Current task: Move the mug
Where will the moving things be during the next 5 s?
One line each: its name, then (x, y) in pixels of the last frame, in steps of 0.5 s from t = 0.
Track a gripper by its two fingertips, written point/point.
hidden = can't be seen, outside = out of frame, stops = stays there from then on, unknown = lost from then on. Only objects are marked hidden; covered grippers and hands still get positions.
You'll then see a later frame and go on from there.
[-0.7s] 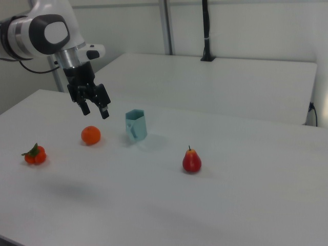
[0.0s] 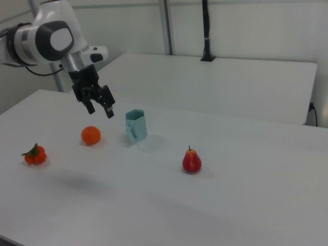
light blue mug: (136, 126) (136, 126) (136, 126) (136, 125) (138, 123) (130, 134) (120, 148) (114, 158) (113, 161) stops
gripper: (111, 117)/(94, 113) (125, 120)/(108, 114) (137, 128)/(119, 125) (138, 136)/(125, 134) (135, 131)/(130, 130) (129, 124)/(124, 123) (110, 147)/(105, 145) (109, 164)/(104, 162) (110, 167)/(97, 161) (113, 123)/(96, 119) (106, 103)/(89, 99)

